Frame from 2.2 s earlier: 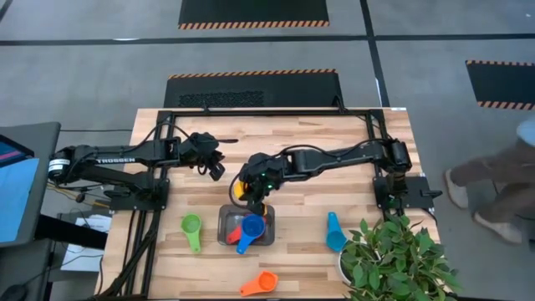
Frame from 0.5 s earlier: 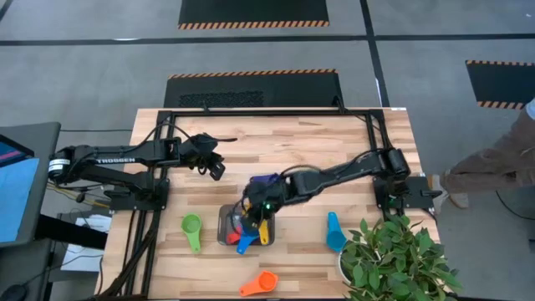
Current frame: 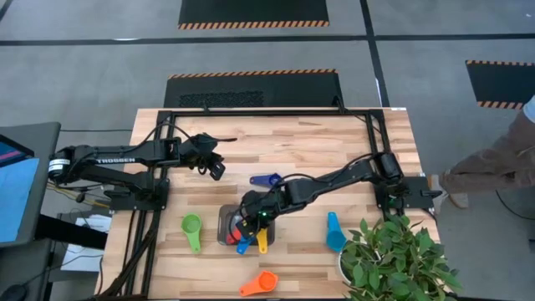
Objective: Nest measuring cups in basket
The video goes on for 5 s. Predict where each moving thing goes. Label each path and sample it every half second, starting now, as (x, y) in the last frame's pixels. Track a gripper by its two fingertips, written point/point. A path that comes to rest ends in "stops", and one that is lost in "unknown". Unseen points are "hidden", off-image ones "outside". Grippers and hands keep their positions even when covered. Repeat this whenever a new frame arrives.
robot's left gripper: (221, 157)/(223, 159) (221, 157)/(223, 159) (221, 160)/(223, 162) (220, 172)/(222, 174) (238, 191)/(239, 194) (257, 209)/(257, 211) (269, 207)/(269, 210) (268, 205)/(269, 208) (289, 229)/(290, 232) (271, 250)/(272, 254) (266, 260)/(267, 264)
robot's right gripper: (244, 232)/(245, 231) (241, 227)/(246, 224) (230, 202)/(234, 199) (232, 178)/(233, 175) (247, 180)/(247, 176) (264, 182)/(262, 177) (298, 168)/(299, 161) (310, 168)/(313, 164) (300, 166)/(303, 162) stops

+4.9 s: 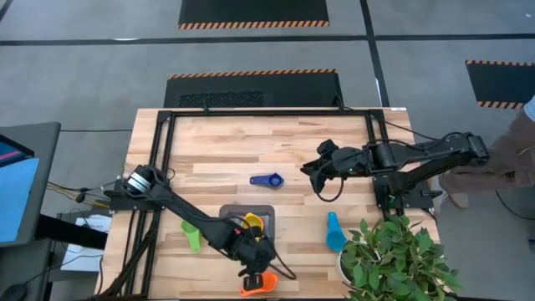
yellow measuring cup: (252, 231) (248, 223) (244, 215) (243, 211) (243, 210) stops
royal blue measuring cup: (249, 232) (246, 224) (244, 216) (243, 213) (242, 212) (242, 212) (242, 212) (242, 211) hidden hidden hidden
red measuring cup: (247, 229) (244, 222) (242, 215) (241, 211) (241, 210) (241, 210) (241, 210) (241, 210) hidden hidden hidden
grey mesh basket: (247, 225) (245, 220) (243, 214) (242, 211) stops
robot's left gripper: (266, 263)/(266, 267) (266, 256)/(266, 260) (243, 244)/(243, 247) (251, 239)/(252, 243) (242, 232)/(243, 236) (229, 224)/(230, 227) (252, 224)/(252, 227) (232, 218)/(233, 221) (234, 211)/(235, 215) (238, 198)/(239, 201) (240, 192)/(241, 195)

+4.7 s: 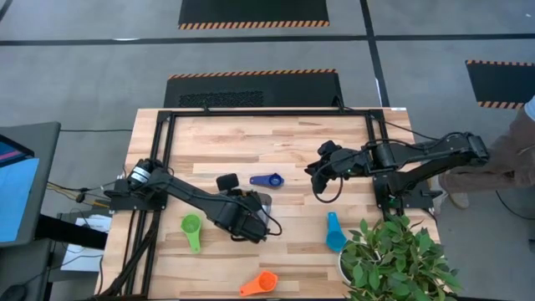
robot's left gripper: (239, 195)/(240, 199) (239, 187)/(240, 190) (217, 183)/(218, 186) (213, 179)/(213, 183) (205, 177)/(206, 181) (204, 176)/(204, 179) (205, 175)/(205, 179) (210, 181)/(210, 185) (210, 177)/(210, 180) (201, 192)/(203, 194) (215, 207)/(216, 209)
robot's right gripper: (305, 171)/(308, 167) (304, 171)/(308, 168) (304, 168)/(307, 165) (304, 161)/(308, 158) (304, 155)/(307, 153) (303, 152)/(307, 150) (303, 152)/(307, 150) (303, 152)/(307, 149) (303, 153)/(307, 151) (302, 161)/(305, 158) (301, 163)/(304, 160)

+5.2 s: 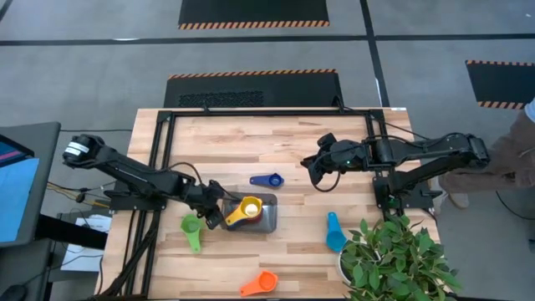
green measuring cup: (192, 231) (192, 231) (192, 231) (192, 231) (192, 231) (181, 232) (211, 214) (229, 212) (247, 210) stops
robot's left gripper: (221, 213)/(222, 216) (203, 208)/(205, 210) (180, 213)/(187, 218) (181, 219)/(189, 224) (184, 222)/(189, 225) (179, 219)/(179, 219) (212, 198)/(212, 198) (244, 193)/(244, 193) (249, 195)/(249, 195) stops

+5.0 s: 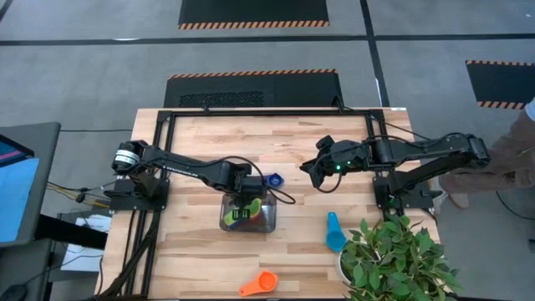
teal measuring cup: (335, 234) (335, 234) (335, 234) (335, 234) (335, 234) (335, 234) (335, 234) (320, 227) (299, 208) (263, 187) (243, 186)
robot's left gripper: (249, 195)/(249, 198) (239, 188)/(239, 192) (197, 163)/(198, 167) (178, 163)/(181, 166) (179, 161)/(181, 165) (181, 162)/(184, 165) stops
robot's right gripper: (300, 168)/(303, 165) (300, 168)/(303, 165) (308, 172)/(312, 170) (320, 200)/(327, 197) (330, 220)/(340, 215) (338, 230)/(347, 224) (336, 239)/(345, 232) (333, 232)/(335, 231) (303, 212)/(303, 212) (265, 187)/(265, 187) (240, 181)/(240, 181)

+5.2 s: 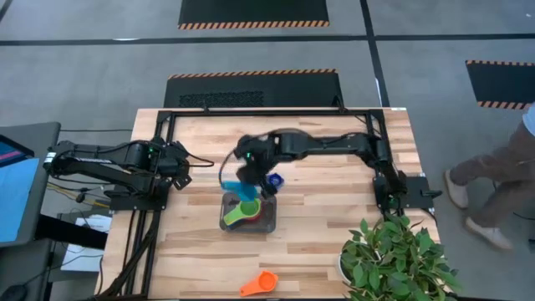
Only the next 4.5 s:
teal measuring cup: (242, 190) (242, 204) stops
robot's left gripper: (181, 160)/(183, 163) (172, 152)/(175, 155) (172, 152)/(175, 155) (172, 154)/(175, 157) (172, 154)/(176, 157) (173, 155)/(175, 158) (173, 157)/(176, 159) (173, 157)/(176, 160) (218, 194)/(219, 197) (260, 243)/(261, 246)
robot's right gripper: (242, 187)/(242, 187) (243, 200)/(243, 200) (244, 200)/(243, 199) (246, 201)/(245, 200) (246, 202)/(244, 200) (246, 203)/(243, 200) (240, 173)/(238, 168) (281, 142)/(283, 139) (301, 142)/(303, 139) (312, 165)/(314, 163)

